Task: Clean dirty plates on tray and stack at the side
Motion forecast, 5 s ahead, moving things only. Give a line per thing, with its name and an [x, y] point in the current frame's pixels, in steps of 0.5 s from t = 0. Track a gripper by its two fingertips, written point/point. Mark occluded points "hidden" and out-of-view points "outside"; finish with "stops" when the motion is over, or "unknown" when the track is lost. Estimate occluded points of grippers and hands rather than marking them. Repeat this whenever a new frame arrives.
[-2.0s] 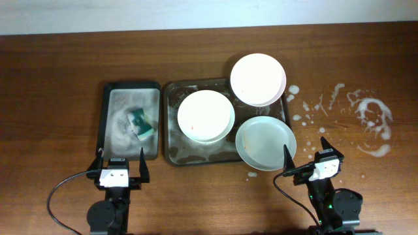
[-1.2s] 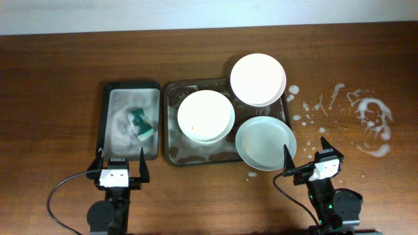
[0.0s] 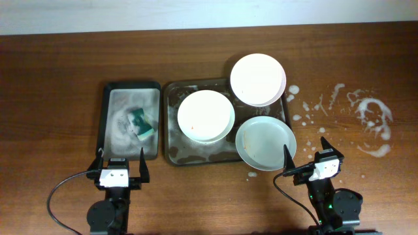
robot's left gripper: [104, 149]/[141, 149] [104, 149]/[141, 149] [104, 149]/[141, 149] [104, 149]/[141, 149] [107, 143]/[144, 146] [85, 128]/[130, 131] [116, 117]/[151, 117] [129, 116]/[158, 114] [122, 109]/[152, 106] [123, 109]/[150, 106] [132, 124]/[141, 119]
robot's right gripper: [286, 146]/[320, 138] [286, 146]/[320, 138] [286, 146]/[320, 138] [286, 146]/[320, 138] [282, 145]/[316, 135] [291, 124]/[328, 110] [252, 91]/[275, 90] [235, 100]/[247, 102] [227, 112]/[234, 113] [227, 117]/[228, 117] [227, 117]/[228, 117]

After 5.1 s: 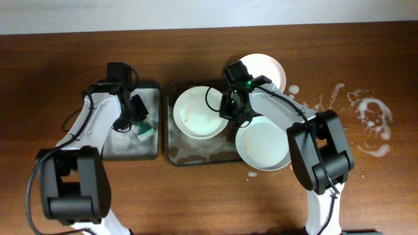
green and yellow sponge: [140, 124] [140, 127] [136, 123] [188, 98] [185, 120] [193, 91] [203, 115] [206, 118] [203, 117] [189, 116] [193, 110]
robot's left gripper: [131, 123]/[140, 118] [138, 125]/[138, 125] [135, 117]/[135, 117] [189, 94]/[189, 94] [188, 118]/[188, 118] [194, 90]/[194, 90] [202, 122]/[202, 122] [192, 98]/[192, 98] [212, 105]/[212, 105] [190, 114]/[190, 114] [195, 100]/[195, 100]

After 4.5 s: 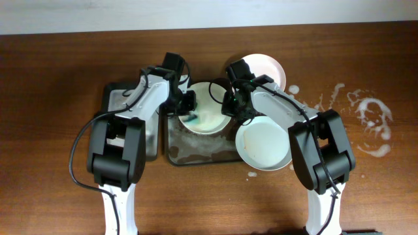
cream plate: [204, 108] [204, 108] [204, 108] [203, 110] [200, 114] [213, 104] [232, 86] [235, 85] [239, 73] [244, 64] [246, 65]
green and yellow sponge: [189, 116] [193, 110] [197, 105] [189, 108] [180, 110] [175, 93] [170, 90] [166, 90] stops
robot's left gripper: [190, 114]/[190, 114] [195, 100]/[195, 100] [208, 112]/[208, 112] [186, 107]/[186, 107] [180, 121]/[180, 121] [175, 85]/[175, 85] [174, 79]/[174, 79] [163, 83]/[163, 83] stops
robot's right gripper: [231, 113]/[231, 113] [231, 113]/[231, 114] [230, 114]/[230, 114] [230, 113]/[230, 113] [227, 116]/[227, 116] [230, 118]/[230, 118] [272, 90]/[272, 90] [260, 90]/[260, 90] [261, 89]/[261, 89] [262, 72]/[263, 72] [262, 72]/[263, 72]

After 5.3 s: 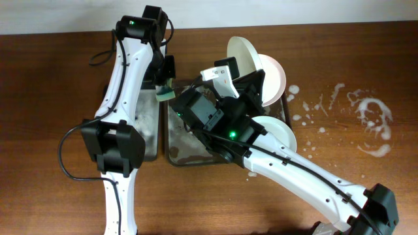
cream plate: [246, 65] [245, 65] [244, 66] [243, 66] [244, 71] [248, 83] [286, 94] [333, 105] [362, 111] stops
pale blue plate: [266, 143] [266, 143] [266, 143] [266, 143] [266, 143] [266, 143] [266, 143] [266, 143] [266, 143] [264, 143] [241, 133]
robot's right gripper: [262, 72]/[262, 72] [262, 72]/[262, 72] [262, 72]/[262, 72] [262, 72]/[262, 72] [257, 75]/[257, 75] [259, 83]/[259, 83] [369, 86]/[369, 86] [385, 113]/[394, 127] [308, 123]/[318, 130] [285, 150]/[295, 154] [281, 150]/[281, 150]

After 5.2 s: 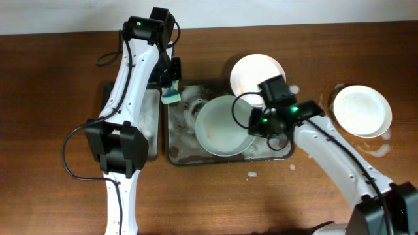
pale blue plate: [227, 126] [214, 130] [208, 132] [204, 130] [207, 126] [208, 122] [207, 113] [211, 121] [205, 117] [200, 122] [195, 127]
green and yellow sponge: [170, 94] [170, 93] [175, 94] [186, 103] [195, 119] [198, 135] [191, 116] [201, 126] [204, 107] [190, 117] [176, 126]
robot's left gripper: [171, 86]/[171, 86] [171, 86]/[171, 86] [174, 83]/[174, 83] [186, 100]/[186, 100] [196, 118]/[196, 118] [202, 140]/[202, 140] [188, 111]/[188, 111] [205, 123]/[205, 123] [204, 103]/[204, 103] [200, 132]/[200, 132] [175, 123]/[175, 123]
robot's right gripper: [257, 128]/[257, 128] [234, 132]/[246, 135] [232, 130]/[234, 131] [229, 131]/[229, 131] [233, 128]/[233, 128] [234, 128]/[234, 128] [232, 126]/[232, 126] [236, 126]/[236, 126] [230, 127]/[230, 127] [225, 132]/[225, 132] [222, 132]/[223, 132]

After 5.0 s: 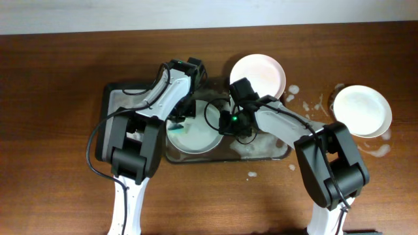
pale blue plate: [195, 127] [206, 118] [243, 102] [274, 92] [280, 99] [280, 97] [280, 92] [280, 88] [277, 90] [269, 96] [270, 99]
green and yellow sponge: [176, 126] [181, 119] [186, 116] [190, 114] stops
robot's left gripper: [175, 123]/[175, 123] [178, 107]/[178, 107] [180, 102]/[180, 102] [190, 106]/[190, 106] stops
robot's right gripper: [222, 132]/[223, 132] [223, 132]/[223, 132] [247, 122]/[247, 122] [305, 94]/[305, 94] [303, 100]/[303, 100] [303, 100]/[303, 100] [306, 98]/[307, 98] [301, 90]/[301, 90] [300, 90]/[300, 90] [291, 94]/[291, 94] [296, 97]/[297, 97]

